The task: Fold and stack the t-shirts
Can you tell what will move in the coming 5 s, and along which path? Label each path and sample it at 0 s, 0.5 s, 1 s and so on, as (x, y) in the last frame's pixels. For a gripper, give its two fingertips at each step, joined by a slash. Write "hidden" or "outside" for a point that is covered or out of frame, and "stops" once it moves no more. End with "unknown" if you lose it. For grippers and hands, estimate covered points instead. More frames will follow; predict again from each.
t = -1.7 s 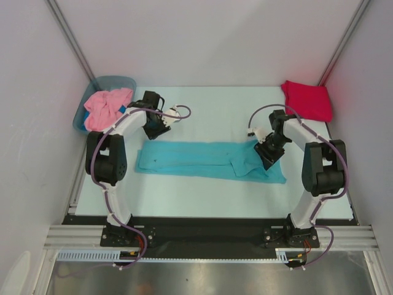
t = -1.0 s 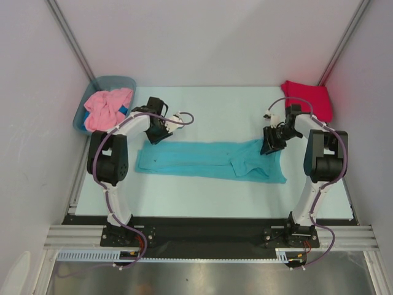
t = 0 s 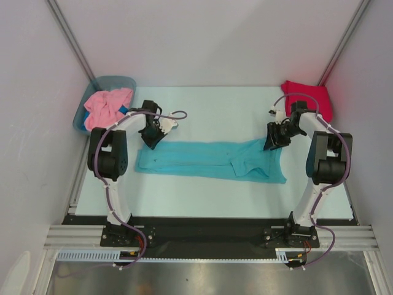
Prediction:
robot's right gripper: (264, 149)/(270, 149) (266, 149)/(272, 149) (266, 152)/(272, 152) (262, 153)/(267, 153) (261, 154)/(264, 154) (264, 154)/(264, 154) (269, 151)/(269, 151) (271, 151)/(271, 151) (271, 149)/(276, 149) (264, 163)/(268, 164) (263, 171)/(266, 171)

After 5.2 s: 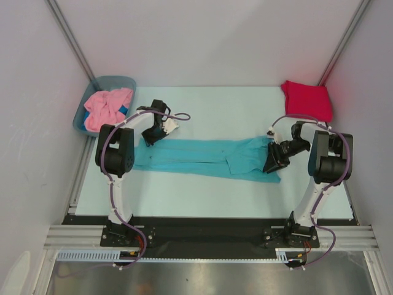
robot's right gripper: (263, 171)/(267, 172) (265, 171)/(268, 172) (264, 171)/(266, 172) (265, 170)/(265, 170) (273, 162)/(273, 162) (274, 163)/(279, 164) (270, 163)/(275, 161) (264, 157)/(268, 150) (253, 164)/(254, 156) (249, 170)/(250, 164) (249, 174)/(250, 168)

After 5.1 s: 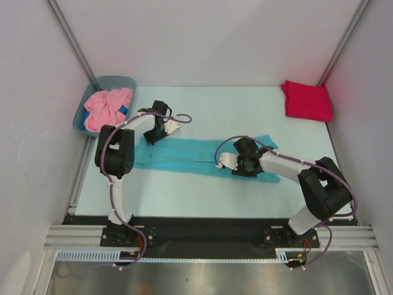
robot's left gripper: (149, 144)/(149, 144) (150, 143)/(150, 143) (150, 142)/(150, 142) (151, 140)/(151, 140) (153, 138)/(153, 138) (154, 136)/(154, 136) stops
robot's right gripper: (249, 174)/(250, 168) (246, 169)/(247, 164) (246, 169)/(246, 166) (247, 168)/(247, 168) (245, 168)/(245, 168) (244, 171)/(244, 170) (245, 156)/(246, 154) (238, 158)/(239, 155) (235, 172)/(235, 169) (233, 175)/(233, 172) (232, 175)/(233, 173)

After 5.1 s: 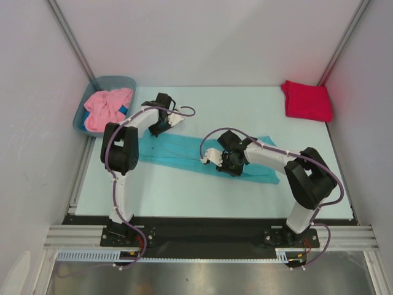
robot's left gripper: (153, 135)/(153, 135) (154, 132)/(154, 132) (156, 131)/(156, 131) (146, 123)/(154, 139) (143, 125)/(151, 141) (143, 125)/(151, 141) (142, 125)/(150, 141) stops
robot's right gripper: (233, 175)/(233, 173) (234, 173)/(234, 173) (233, 172)/(233, 172) (233, 173)/(234, 170) (235, 164)/(236, 161) (242, 140)/(244, 137) (246, 134)/(248, 132) (246, 134)/(248, 132) (248, 141)/(251, 139) (249, 144)/(256, 140) (255, 140)/(264, 136)

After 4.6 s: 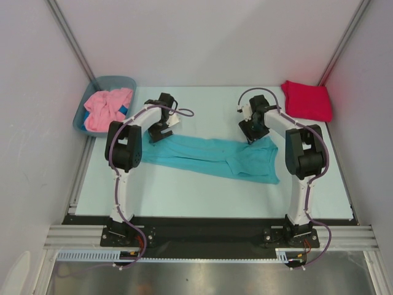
robot's left gripper: (142, 125)/(150, 141) (139, 127)/(147, 143) (136, 128)/(145, 145) (129, 125)/(139, 141) (135, 100)/(147, 116) (160, 112)/(167, 130) (166, 124)/(166, 124) (168, 126)/(168, 126) (164, 134)/(164, 134) (157, 135)/(157, 135) (150, 133)/(150, 133)
robot's right gripper: (250, 143)/(258, 138) (255, 140)/(265, 135) (257, 139)/(267, 135) (257, 139)/(267, 135) (253, 130)/(264, 124) (244, 151)/(249, 144) (249, 144)/(249, 143) (250, 146)/(250, 145) (251, 147)/(252, 146) (253, 154)/(254, 154) (255, 156)/(256, 155)

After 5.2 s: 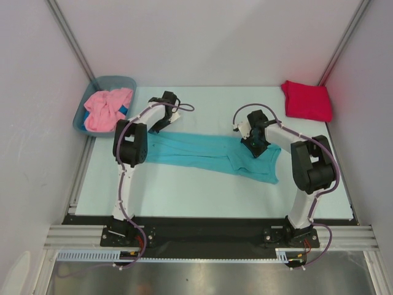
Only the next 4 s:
teal t-shirt: (210, 154) (209, 154) (209, 154) (209, 150) (209, 141) (208, 133) stops
robot's left gripper: (148, 132)/(148, 132) (142, 126)/(142, 126) (140, 111)/(146, 117) (142, 116)/(156, 130) (136, 107)/(151, 122) (134, 115)/(148, 132) (138, 114)/(151, 133) (139, 111)/(152, 130) (113, 103)/(132, 117)
robot's right gripper: (255, 157)/(256, 156) (254, 157)/(255, 157) (255, 157)/(256, 156) (261, 148)/(261, 148) (256, 127)/(257, 127) (248, 110)/(248, 109) (237, 99)/(237, 98) (232, 102)/(240, 96) (204, 136)/(204, 136)

